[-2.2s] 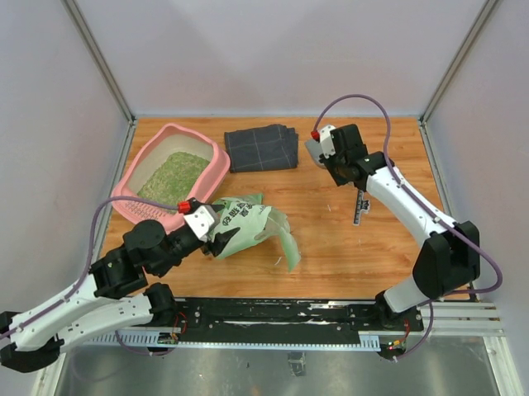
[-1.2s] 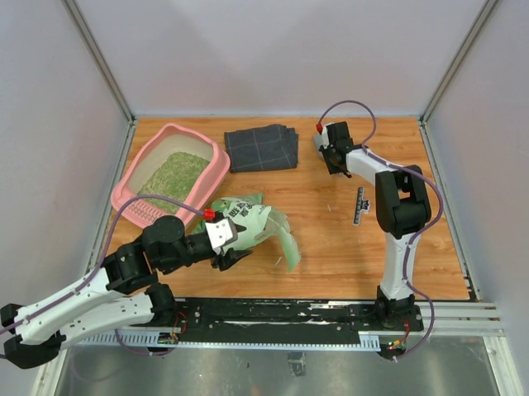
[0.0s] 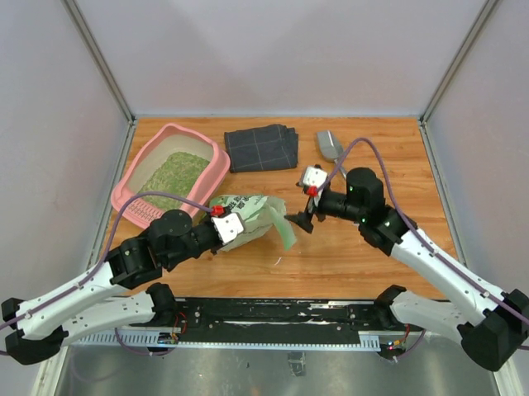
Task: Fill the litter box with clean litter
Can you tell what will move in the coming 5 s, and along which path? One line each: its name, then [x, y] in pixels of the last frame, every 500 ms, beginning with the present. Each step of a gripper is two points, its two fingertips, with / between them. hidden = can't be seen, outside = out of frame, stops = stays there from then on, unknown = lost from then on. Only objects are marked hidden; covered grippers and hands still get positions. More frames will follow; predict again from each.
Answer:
green litter bag: [248, 220] [244, 221] [242, 222] [245, 223] [255, 225] [254, 229] [255, 229] [254, 230] [256, 235] [258, 237] [268, 237]
robot's left gripper: [243, 222]/[243, 222] [239, 224]/[239, 224] [239, 225]/[239, 225] [241, 224]/[241, 224] [256, 211]/[256, 211] [250, 217]/[250, 217] [249, 217]/[249, 217] [249, 221]/[249, 221] [249, 223]/[249, 223] [251, 219]/[251, 219] [270, 218]/[270, 218]
robot's right gripper: [285, 215]/[296, 184] [276, 224]/[280, 191] [268, 227]/[267, 199] [271, 211]/[271, 210] [288, 222]/[292, 191] [288, 216]/[289, 182] [289, 208]/[289, 175] [269, 208]/[266, 196] [275, 226]/[268, 203] [268, 217]/[267, 216] [293, 205]/[293, 204]

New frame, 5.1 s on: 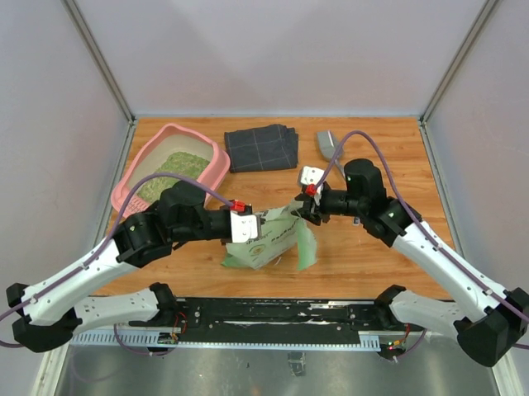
robot's left gripper: [265, 222]/[265, 222] [262, 224]/[262, 224] [242, 201]/[251, 226] [249, 207]/[262, 216] [260, 228]/[274, 240] [256, 223]/[272, 235] [257, 238]/[274, 251] [253, 239]/[270, 252] [265, 228]/[276, 249] [249, 216]/[262, 234] [216, 183]/[234, 192]
robot's right gripper: [291, 213]/[294, 200] [278, 233]/[277, 202] [273, 224]/[273, 223] [276, 223]/[276, 221] [277, 220]/[277, 219] [274, 226]/[274, 220] [278, 229]/[278, 227] [298, 233]/[303, 213] [298, 237]/[307, 210] [298, 272]/[292, 238] [277, 241]/[277, 240]

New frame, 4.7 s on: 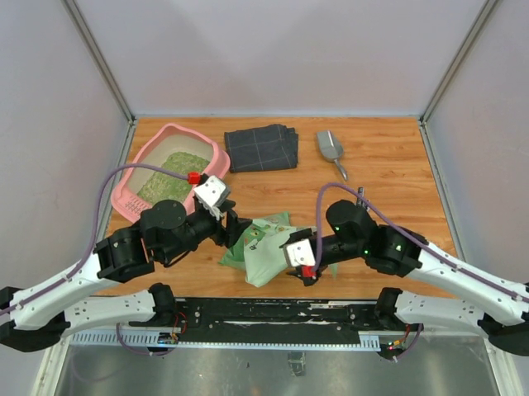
black and white bag clip: [360, 206] hidden hidden [360, 206] [360, 206] [359, 206] [354, 200] [324, 174] [293, 185] [285, 192] [282, 196]
robot's left gripper: [237, 204]/[253, 219] [225, 174]/[241, 189] [247, 194]/[258, 214] [254, 209]/[265, 224] [250, 202]/[263, 215] [251, 204]/[264, 216] [255, 206]/[266, 215] [262, 167]/[275, 173] [277, 159]/[283, 166] [283, 171]/[283, 171] [287, 186]/[287, 186]
robot's right gripper: [286, 271]/[280, 249] [275, 215]/[275, 214] [272, 184]/[273, 182] [331, 186]/[343, 182] [364, 203]/[374, 209] [362, 199]/[368, 203] [359, 196]/[360, 197] [330, 166]/[331, 166] [300, 181]/[300, 180] [292, 201]/[296, 188] [293, 212]/[297, 189]

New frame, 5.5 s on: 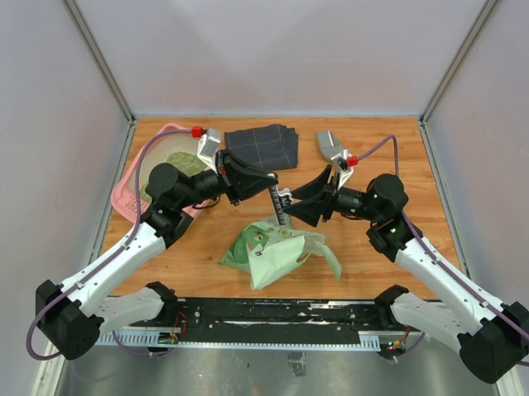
green litter bag: [275, 249] [275, 249] [275, 249] [275, 249] [275, 249] [275, 249] [275, 249] [275, 249] [275, 249] [275, 245] [259, 232]
black and white bag clip: [279, 200] [276, 191] [274, 186] [274, 187] [272, 190] [269, 192] [269, 194] [295, 192] [317, 206] [320, 215] [316, 215]
robot's left gripper: [277, 179]/[277, 179] [265, 164]/[265, 164] [264, 162]/[264, 163] [264, 163]/[264, 163] [252, 165]/[259, 175] [259, 176]/[259, 176] [257, 175]/[257, 175] [250, 176]/[259, 189] [284, 247]/[295, 264] [282, 270]/[288, 279] [252, 240]/[252, 240]
robot's right gripper: [284, 208]/[288, 194] [281, 190]/[283, 177] [279, 186]/[280, 174] [274, 182]/[275, 177] [276, 184]/[276, 179] [271, 188]/[271, 179] [267, 181]/[267, 179] [289, 184]/[290, 180] [318, 205]/[320, 200] [323, 217]/[325, 211] [316, 217]/[318, 212]

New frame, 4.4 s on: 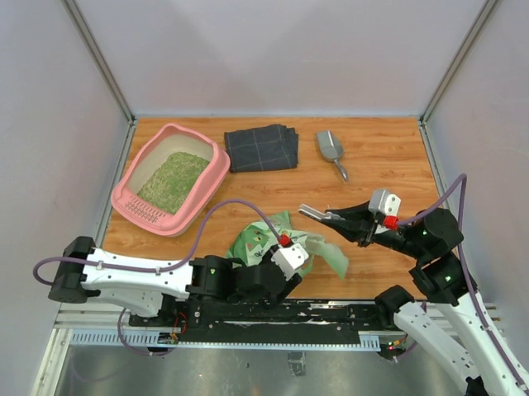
green litter bag: [277, 247] [261, 234] [244, 234] [242, 239] [244, 237] [247, 236] [249, 234] [252, 233] [255, 231] [257, 230] [260, 228]
black and white bag clip: [321, 215] [317, 215] [312, 220] [311, 222] [313, 221] [315, 219] [317, 218] [318, 217] [320, 215] [322, 214] [324, 213]
robot's left gripper: [283, 269]/[294, 284] [253, 243]/[253, 243] [226, 216]/[226, 216] [223, 217]/[223, 217] [247, 164]/[247, 164] [292, 154]/[292, 154] [266, 162]/[266, 162] [267, 162]/[267, 162] [267, 162]/[267, 162] [267, 163]/[267, 163] [264, 155]/[267, 160]
robot's right gripper: [322, 216]/[324, 211] [317, 217]/[319, 212] [314, 224]/[315, 219] [304, 210]/[306, 205] [330, 186]/[334, 182] [343, 182]/[347, 178] [355, 167]/[358, 163] [347, 176]/[349, 172] [345, 176]/[347, 172] [345, 180]/[346, 176] [344, 176]/[344, 171]

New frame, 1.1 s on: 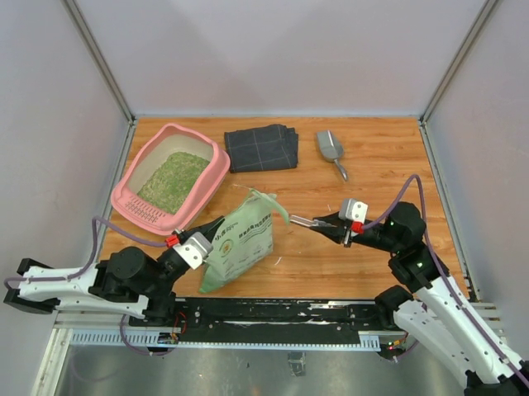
green litter bag: [240, 240] [242, 238] [245, 237] [247, 235] [250, 234] [253, 232] [255, 231] [258, 229] [260, 228] [263, 226] [265, 224]
black and white bag clip: [310, 223] [312, 221] [313, 220] [315, 219] [317, 218] [319, 216] [321, 215] [322, 214] [324, 213] [326, 211] [328, 210]
robot's left gripper: [225, 217]/[225, 217] [225, 217]/[225, 217] [267, 160]/[267, 160] [282, 157]/[282, 157] [266, 162]/[266, 162] [267, 162]/[267, 162] [267, 163]/[267, 163] [267, 163]/[267, 163] [260, 143]/[267, 155] [298, 182]/[306, 202] [301, 231]/[309, 253]
robot's right gripper: [310, 225]/[312, 220] [310, 201]/[312, 196] [334, 185]/[338, 181] [341, 180]/[345, 176] [353, 170]/[356, 166] [347, 176]/[348, 172] [344, 177]/[346, 173] [344, 180]/[346, 176] [342, 178]/[343, 174] [336, 187]/[336, 183] [342, 173]/[344, 170]

